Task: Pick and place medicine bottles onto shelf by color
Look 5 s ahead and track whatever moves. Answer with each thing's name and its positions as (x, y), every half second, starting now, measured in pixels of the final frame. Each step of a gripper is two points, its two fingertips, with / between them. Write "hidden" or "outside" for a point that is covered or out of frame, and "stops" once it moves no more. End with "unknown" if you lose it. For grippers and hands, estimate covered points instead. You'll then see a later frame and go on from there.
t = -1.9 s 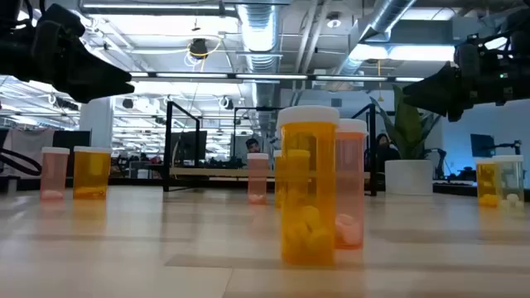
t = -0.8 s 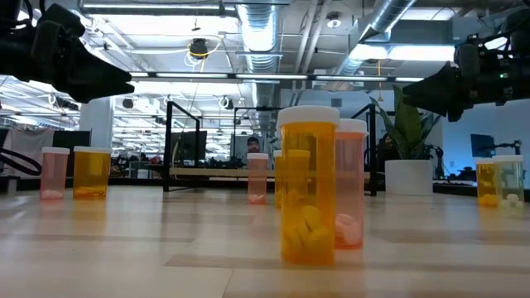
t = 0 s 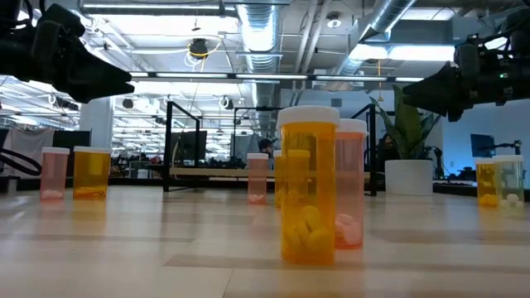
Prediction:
robot's right gripper: (402, 96)/(403, 106) (402, 96)/(403, 106) (402, 96)/(403, 106) (402, 96)/(403, 106) (402, 82)/(403, 101) (402, 79)/(402, 103) (402, 78)/(402, 102) (402, 85)/(403, 109) (402, 81)/(403, 105) (403, 69)/(402, 92) (420, 15)/(414, 34)

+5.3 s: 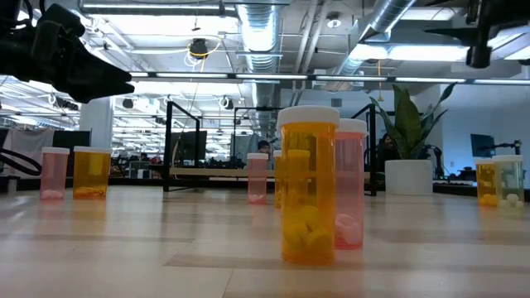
small orange pill bottle: (487, 182) (487, 182) (487, 182) (487, 182) (487, 182) (487, 182) (487, 182) (487, 182) (486, 182) (485, 181) (470, 166)
robot's right gripper: (425, 6)/(424, 33) (442, 50)/(454, 70) (452, 83)/(464, 95) (454, 92)/(463, 101) (483, 95)/(478, 107) (498, 117)/(489, 125) (494, 134)/(482, 139) (489, 153)/(483, 155) (483, 171)/(482, 172) (482, 175)/(481, 175) (491, 170)/(488, 171)

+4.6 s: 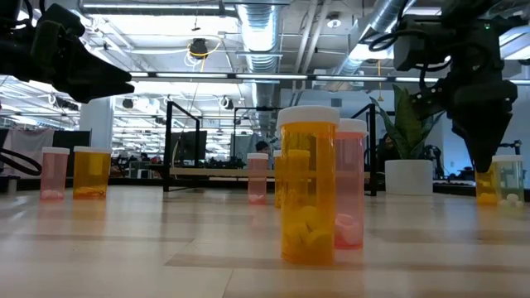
small orange pill bottle: (485, 181) (466, 162) (447, 143) (395, 129) hidden hidden hidden hidden hidden hidden hidden
robot's right gripper: (483, 175)/(481, 175) (487, 164)/(484, 165) (444, 136)/(441, 139) (393, 120)/(390, 122) (344, 123)/(344, 123) (331, 139)/(332, 138) (329, 140)/(329, 139) (328, 142)/(326, 141) (329, 143)/(326, 141) (329, 143)/(325, 141) (331, 150)/(327, 148)

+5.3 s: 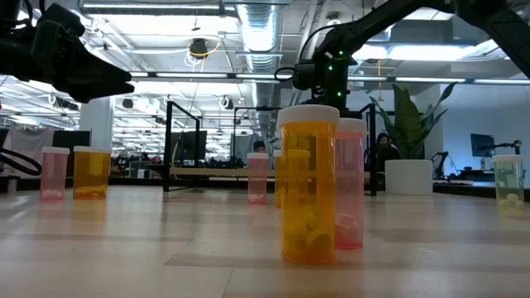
robot's right gripper: (334, 150)/(330, 149) (331, 153)/(326, 151) (329, 153)/(324, 150) (331, 155)/(326, 153) (329, 155)/(324, 153) (328, 157)/(322, 153) (327, 156)/(321, 153) (320, 150)/(315, 146) (306, 137)/(302, 135) (331, 100)/(333, 103) (385, 94)/(391, 96)

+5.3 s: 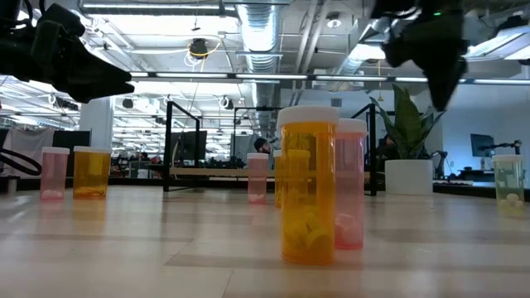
green pill bottle: (508, 181) (508, 181) (508, 181) (508, 181) (508, 181) (507, 181) (506, 178) (466, 160) (399, 132) hidden hidden
robot's right gripper: (441, 109)/(446, 112) (506, 125)/(501, 129) (514, 121)/(508, 126) (515, 141)/(502, 144) (510, 162)/(497, 164) (519, 178)/(505, 178) (513, 178)/(506, 178) (482, 146)/(476, 149) (408, 125)/(405, 128) (344, 128)/(343, 130) (309, 136)/(310, 137)

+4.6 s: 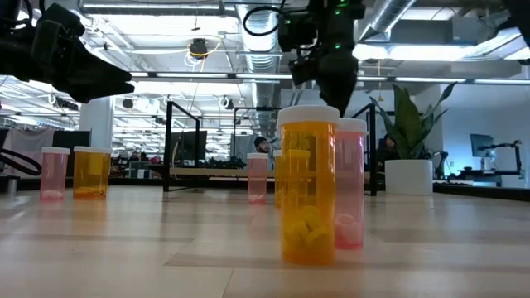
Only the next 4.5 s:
robot's right gripper: (336, 128)/(335, 130) (305, 140)/(306, 140) (303, 146)/(303, 146) (308, 148)/(307, 147) (305, 147)/(303, 147) (306, 148)/(303, 147) (308, 153)/(305, 152) stops

